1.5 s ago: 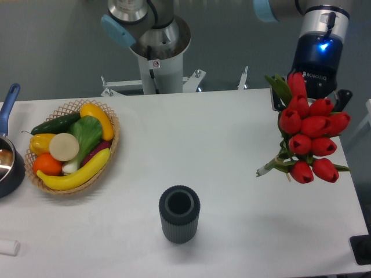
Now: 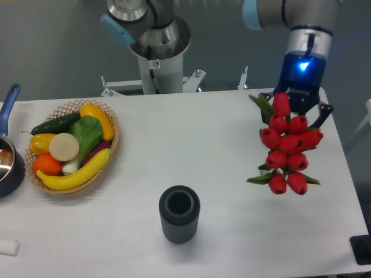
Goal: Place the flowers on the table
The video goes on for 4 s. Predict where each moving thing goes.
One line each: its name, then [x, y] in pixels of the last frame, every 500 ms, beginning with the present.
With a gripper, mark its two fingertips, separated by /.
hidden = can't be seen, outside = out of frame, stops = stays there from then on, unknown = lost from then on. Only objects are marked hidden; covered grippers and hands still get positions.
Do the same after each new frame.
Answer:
red tulip bouquet: [287, 146] [264, 162] [245, 174] [242, 170] [233, 174] [225, 168] stops
gripper: [294, 151]/[272, 147] [274, 168]/[257, 164] [263, 169]/[248, 163] [258, 166]/[245, 159] [249, 171]/[235, 162] [257, 171]/[231, 154] [266, 148]/[238, 130] [294, 111]/[264, 90] [317, 79]/[287, 60]

